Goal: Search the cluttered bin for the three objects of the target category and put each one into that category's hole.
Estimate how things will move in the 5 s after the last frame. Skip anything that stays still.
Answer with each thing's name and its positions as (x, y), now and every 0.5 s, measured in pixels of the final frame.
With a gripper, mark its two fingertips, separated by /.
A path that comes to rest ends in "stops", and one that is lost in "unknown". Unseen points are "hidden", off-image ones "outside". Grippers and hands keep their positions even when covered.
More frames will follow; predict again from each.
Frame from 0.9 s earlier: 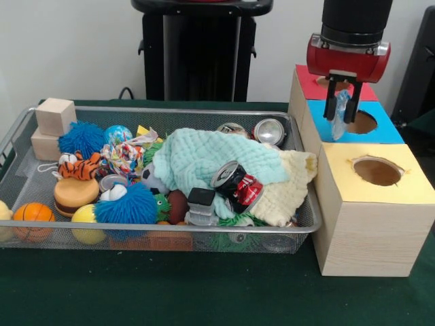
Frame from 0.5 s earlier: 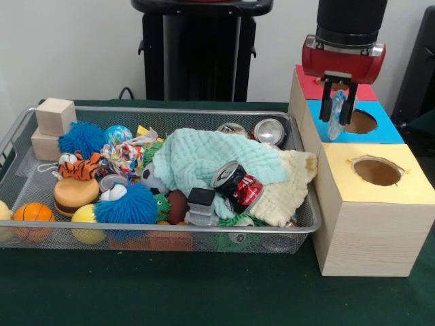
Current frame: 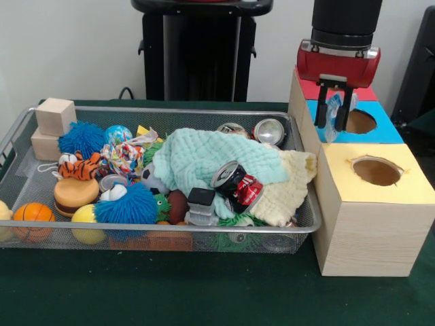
crushed plastic bottle: (335, 115) (331, 116) (328, 117) (326, 116) (325, 108) (324, 98) (322, 92) (326, 89) (331, 88) (332, 89) (336, 91)
gripper: (329, 127)/(321, 126) (321, 134)/(314, 133) (316, 137)/(308, 136) (315, 138)/(307, 136) (317, 132)/(310, 131) (320, 115)/(313, 114) (316, 108)/(309, 107) (321, 106)/(314, 105) (326, 105)/(320, 104) (325, 107)/(320, 106) (329, 109)/(323, 107)

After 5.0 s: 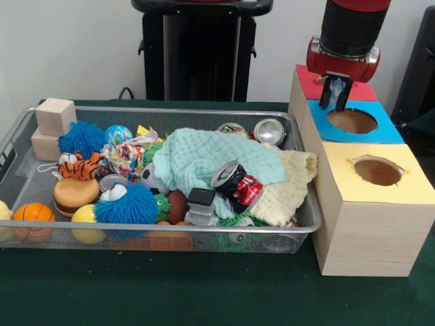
crushed plastic bottle: (336, 91) (341, 95) (352, 98) (368, 101) (367, 104) (349, 106) (338, 106) (345, 109) (357, 116) hidden hidden
gripper: (329, 109)/(324, 108) (331, 111)/(327, 110) (342, 117)/(337, 116) (361, 116)/(356, 115) (360, 121)/(357, 121) (340, 123)/(336, 123) (329, 122)/(325, 122) (339, 125)/(313, 119) (337, 124)/(311, 119) (322, 127)/(296, 121) (286, 126)/(260, 119)

